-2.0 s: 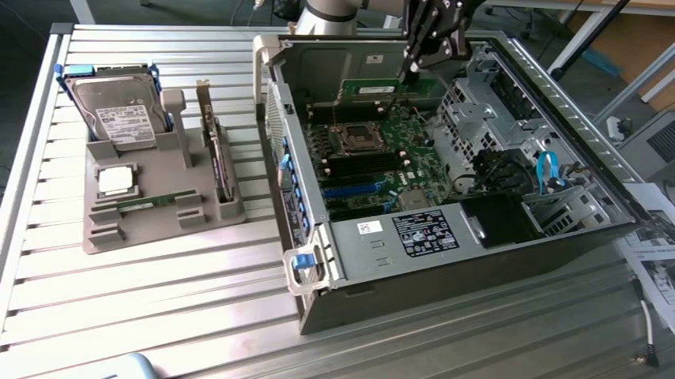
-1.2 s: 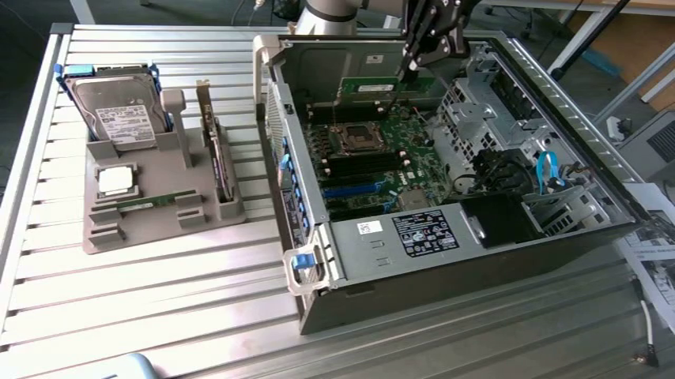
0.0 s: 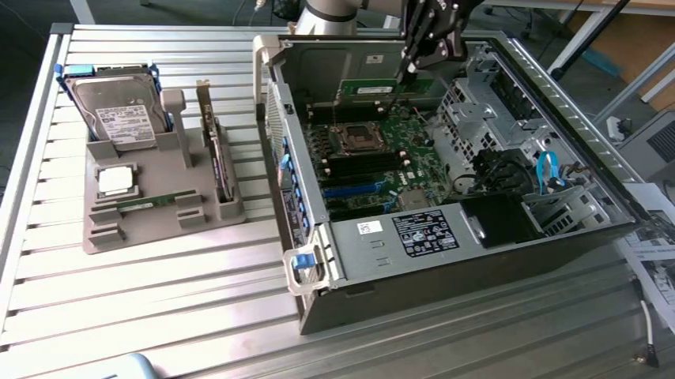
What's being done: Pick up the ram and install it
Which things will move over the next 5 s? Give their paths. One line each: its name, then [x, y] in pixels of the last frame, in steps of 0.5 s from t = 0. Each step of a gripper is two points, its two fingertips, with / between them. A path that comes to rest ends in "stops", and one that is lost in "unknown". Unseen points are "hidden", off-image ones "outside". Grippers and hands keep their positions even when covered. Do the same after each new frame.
green RAM stick: [386, 89] [385, 91] [385, 92] [384, 94] [383, 96] [382, 98] [381, 100] [380, 102] [379, 105] [378, 107] [377, 110]
gripper: [405, 80]/[405, 81] [404, 83]/[404, 84] [403, 85]/[403, 86] [402, 86]/[403, 87] [401, 88]/[402, 89] [401, 90]/[401, 91] [400, 91]/[400, 92] [399, 94]/[399, 95] [398, 97]/[398, 98] [397, 100]/[397, 101] [395, 103]/[396, 104]

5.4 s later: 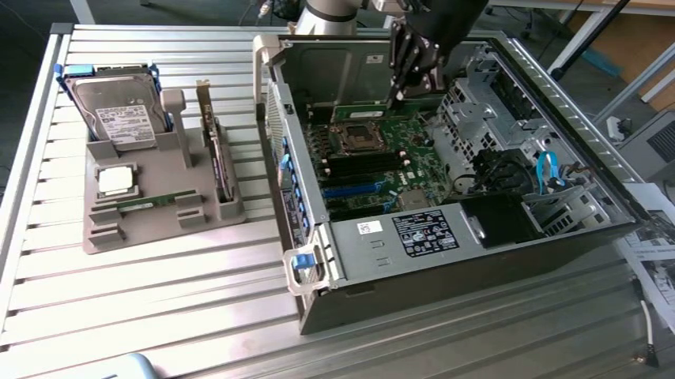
green RAM stick: [377, 113] [376, 116] [374, 119] [373, 122] [372, 126] [370, 129] [369, 132] [368, 135] [367, 138] stops
gripper: [394, 105]/[395, 106] [393, 109]/[393, 110] [392, 112]/[392, 113] [390, 116]/[391, 117] [389, 119]/[389, 120] [387, 123]/[388, 124] [386, 126]/[387, 127] [385, 129]/[385, 130] [384, 132]/[384, 133] stops

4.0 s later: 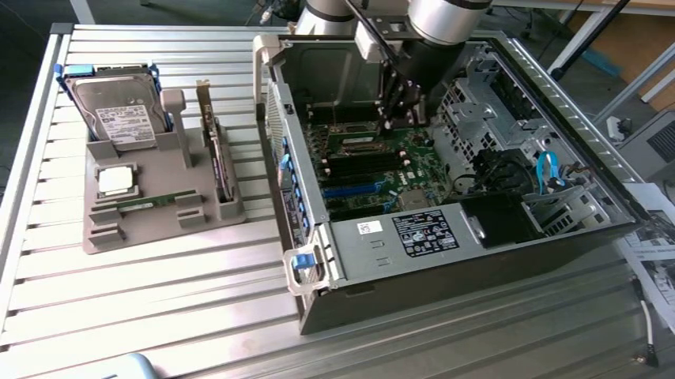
green RAM stick: [367, 138] [366, 140] [366, 142] [365, 144] [364, 147] [366, 147] [368, 147] stops
gripper: [384, 132]/[384, 133] [383, 135]/[383, 136] [382, 137]/[382, 138] [381, 140]/[381, 140] [380, 142]/[380, 143] [380, 142]/[380, 143] [383, 142]/[384, 143] stops

